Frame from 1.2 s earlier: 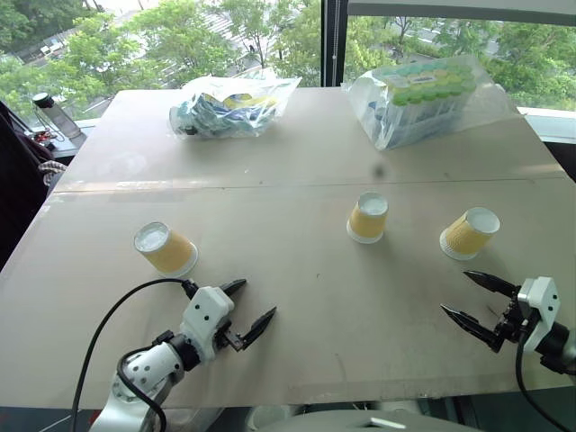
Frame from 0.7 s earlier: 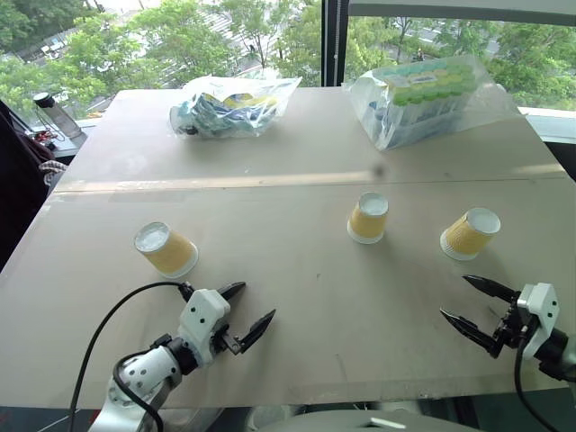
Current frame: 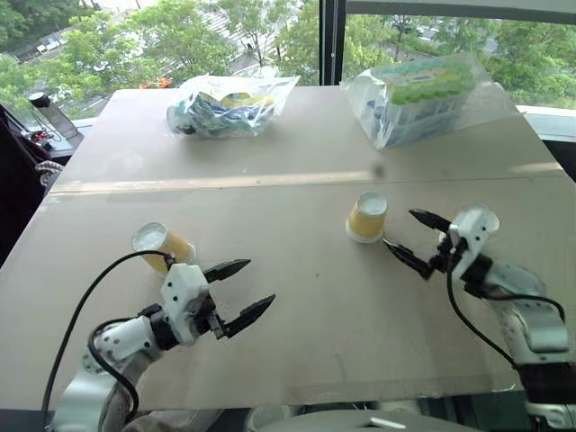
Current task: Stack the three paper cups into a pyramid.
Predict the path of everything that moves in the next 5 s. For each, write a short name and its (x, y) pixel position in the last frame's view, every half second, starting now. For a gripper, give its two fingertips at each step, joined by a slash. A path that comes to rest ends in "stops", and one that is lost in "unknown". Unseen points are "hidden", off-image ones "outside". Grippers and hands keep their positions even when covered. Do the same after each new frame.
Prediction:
yellow paper cup: (366, 218) (343, 213) (314, 208) (295, 205) stops
yellow paper cup: (469, 234) (464, 232) (457, 229) (453, 227) (454, 227) (454, 227) (453, 226) (415, 215) (351, 201) (337, 204) (334, 206)
yellow paper cup: (164, 251) (155, 257) (148, 262) (144, 264) (146, 263) stops
left gripper: (251, 260)/(275, 294) (239, 248)/(265, 283) (227, 244)/(256, 274) (226, 243)/(256, 270) (265, 241)/(288, 279) (305, 239)/(319, 288) (310, 236)/(325, 284) (291, 236)/(314, 271) (262, 236)/(297, 256) (258, 234)/(296, 252) (256, 234)/(295, 253)
right gripper: (409, 211)/(382, 238) (361, 190)/(337, 217) (323, 184)/(302, 208) (312, 183)/(292, 204) (392, 191)/(359, 209) (472, 200)/(427, 214) (482, 206)/(442, 212) (434, 197)/(405, 203) (364, 179)/(339, 192) (347, 182)/(323, 197) (346, 187)/(322, 204)

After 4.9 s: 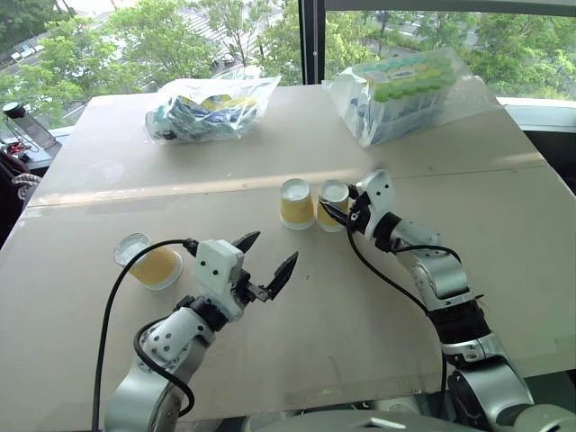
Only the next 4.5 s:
yellow paper cup: (148, 262) (151, 260) (154, 257) (157, 253) (157, 251) (175, 230) (264, 150) (318, 156) (320, 162) (322, 167)
left gripper: (260, 231)/(298, 251) (240, 247)/(283, 262) (193, 246)/(241, 253) (145, 240)/(197, 240) (120, 235)/(170, 230) (149, 216)/(188, 211) (246, 126)/(282, 137) (305, 125)/(337, 149) (315, 126)/(342, 156) (325, 128)/(347, 162)
right gripper: (342, 184)/(319, 199) (362, 199)/(336, 225) (377, 218)/(357, 253) (388, 232)/(375, 274) (395, 238)/(385, 285) (405, 231)/(390, 277) (446, 216)/(417, 257) (460, 212)/(426, 255) stops

